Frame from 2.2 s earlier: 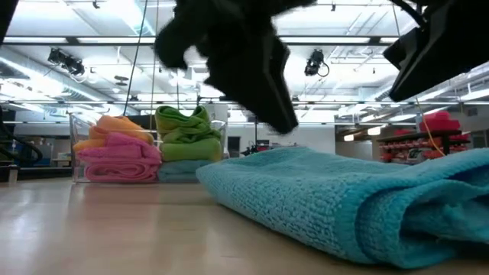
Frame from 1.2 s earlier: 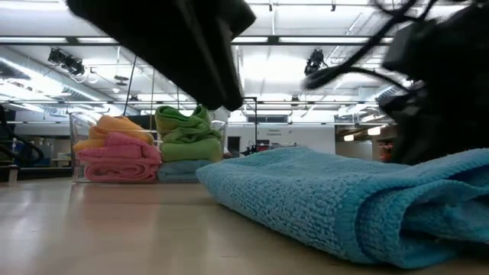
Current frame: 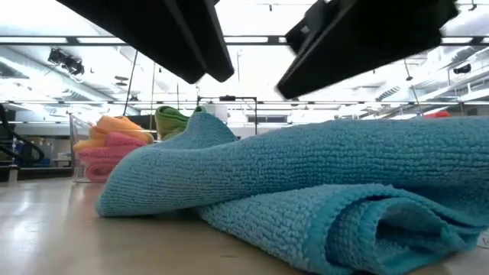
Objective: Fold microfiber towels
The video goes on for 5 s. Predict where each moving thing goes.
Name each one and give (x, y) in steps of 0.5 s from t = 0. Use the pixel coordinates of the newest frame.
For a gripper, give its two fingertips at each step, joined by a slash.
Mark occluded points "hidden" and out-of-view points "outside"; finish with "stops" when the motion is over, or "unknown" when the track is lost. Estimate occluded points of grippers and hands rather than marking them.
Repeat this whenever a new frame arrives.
blue microfiber towel: (309, 186) (309, 186) (309, 188) (206, 195) (130, 203) (130, 212) stops
robot's left gripper: (228, 77)/(200, 77) (219, 151)/(153, 191) (209, 177)/(176, 211) (142, 105)/(134, 108) (22, 170)/outside (19, 154)/outside (93, 130)/(34, 135) (56, 171)/(19, 174) (62, 176)/(54, 176) (126, 150)/(120, 151) (157, 180)/(146, 186)
robot's right gripper: (287, 90)/(280, 93) (352, 122)/(344, 122) (355, 122)/(347, 121) (353, 120)/(345, 119) (357, 138)/(349, 137) (358, 142)/(350, 141) (353, 136)/(345, 135) (351, 133)/(343, 133) (347, 134)/(340, 133) (347, 132)/(339, 132) (344, 128)/(337, 128)

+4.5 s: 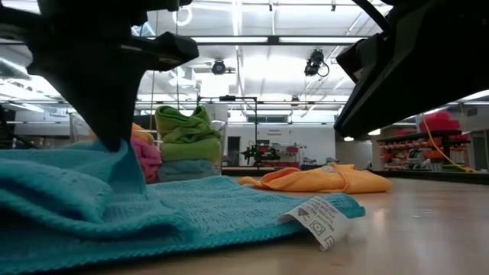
blue microfiber towel: (130, 212) (132, 211) (135, 212) (138, 216) (145, 215) (145, 214) (145, 214) (145, 214) (143, 214) (167, 210) (209, 199)
robot's left gripper: (126, 150)/(120, 151) (157, 180)/(146, 186) (176, 149)/(143, 162) (149, 198)/(95, 211) (158, 197)/(105, 210) (235, 133)/(221, 138) (267, 160)/(250, 166) (269, 177)/(252, 180) (247, 214)/(226, 221) (232, 215)/(231, 215) (265, 156)/(264, 157)
robot's right gripper: (347, 132)/(339, 132) (344, 128)/(337, 128) (344, 127)/(336, 127) (341, 135)/(335, 135) (340, 141)/(334, 141) (355, 158)/(347, 156) (459, 166)/(443, 163) (436, 153)/(422, 150) (435, 148)/(421, 146) (432, 148)/(419, 146) (419, 145)/(408, 142)

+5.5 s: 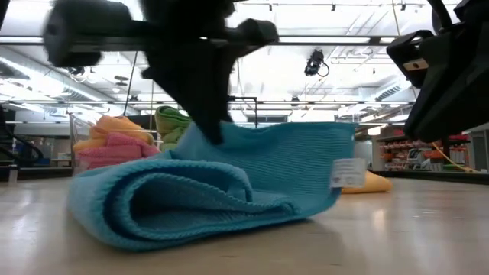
blue microfiber towel: (210, 186) (175, 188) (141, 191) (117, 199) (96, 205) (96, 205) (96, 204) (96, 204) (96, 203) (96, 203) (93, 200)
robot's left gripper: (218, 139)/(217, 140) (174, 132)/(173, 132) (104, 155)/(100, 156) (46, 190)/(26, 195) outside (57, 190)/outside (76, 165)/outside (110, 121)/(58, 129) (113, 144)/(82, 143) (81, 172)/(63, 168) (24, 156)/outside
robot's right gripper: (421, 139)/(409, 136) (415, 134)/(404, 132) (402, 134)/(393, 133) (390, 136)/(382, 134) (390, 134)/(381, 132) (390, 134)/(381, 132) (390, 134)/(381, 132) (385, 132)/(377, 130) (388, 128)/(380, 126) (384, 120)/(375, 119) (378, 119)/(370, 119)

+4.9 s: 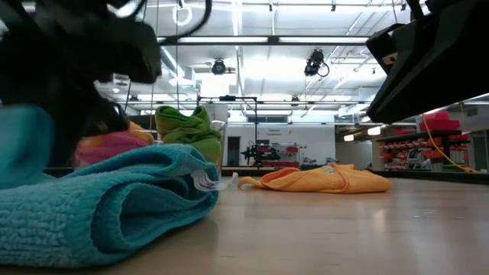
blue microfiber towel: (93, 200) (92, 201) (91, 203) (90, 204) (99, 199) (97, 190) (93, 186) (93, 186) (94, 187) (102, 194) (138, 196)
robot's left gripper: (53, 164)/(27, 148) outside outside outside outside (229, 198)/(227, 203) (235, 106)/(234, 107) (24, 107)/outside outside outside (75, 203)/(68, 205)
robot's right gripper: (378, 120)/(370, 119) (378, 119)/(370, 118) (374, 111)/(366, 111) (367, 107)/(360, 107) (361, 108)/(354, 108) (359, 104)/(351, 104) (358, 102)/(351, 103) (358, 102)/(351, 103) (358, 102)/(351, 103) (357, 101)/(350, 102) (308, 111)/(304, 111)

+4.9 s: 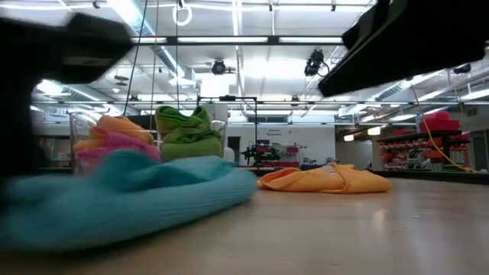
blue microfiber towel: (130, 200) (169, 179) (208, 158) (248, 164) (259, 168) (255, 167) (261, 167) (279, 164) (273, 160) (269, 157) (274, 156)
robot's left gripper: (47, 216)/(35, 222) (128, 195)/(117, 198) (193, 125)/(186, 123) (247, 143)/(245, 144) (237, 144)/(233, 145) (234, 144)/(229, 145) (244, 141)/(239, 142) (268, 133)/(265, 134) (247, 127)/(244, 126) (249, 123)/(245, 122) (270, 98)/(268, 97)
robot's right gripper: (326, 92)/(320, 93) (247, 137)/(248, 135) (260, 205)/(259, 201) (292, 221)/(287, 216) (295, 159)/(291, 159) (280, 152)/(280, 150) (302, 193)/(301, 189) (310, 200)/(309, 197) (325, 121)/(323, 121) (305, 133)/(305, 132) (292, 189)/(292, 187)

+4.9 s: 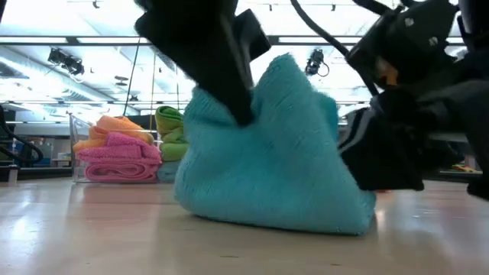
blue microfiber towel: (272, 157) (282, 152) (295, 158) (300, 163) (304, 165) (306, 165) (308, 165) (309, 166) (310, 166) (313, 168) (313, 176)
robot's left gripper: (256, 117)/(254, 116) (266, 107)/(265, 106) (281, 132)/(280, 133) (290, 133)/(286, 139) (280, 106)/(274, 116) (287, 67)/(283, 69) (224, 134)/(213, 139) (221, 87)/(217, 86) (214, 99)/(211, 99) (278, 121)/(272, 122) (301, 145)/(308, 142)
robot's right gripper: (299, 186)/(299, 184) (294, 206)/(294, 204) (309, 215)/(308, 213) (311, 217)/(310, 215) (313, 213)/(312, 211) (313, 211)/(311, 209) (312, 211)/(311, 208) (313, 209)/(312, 207) (316, 209)/(314, 207) (314, 207)/(313, 205) (313, 206)/(312, 204)

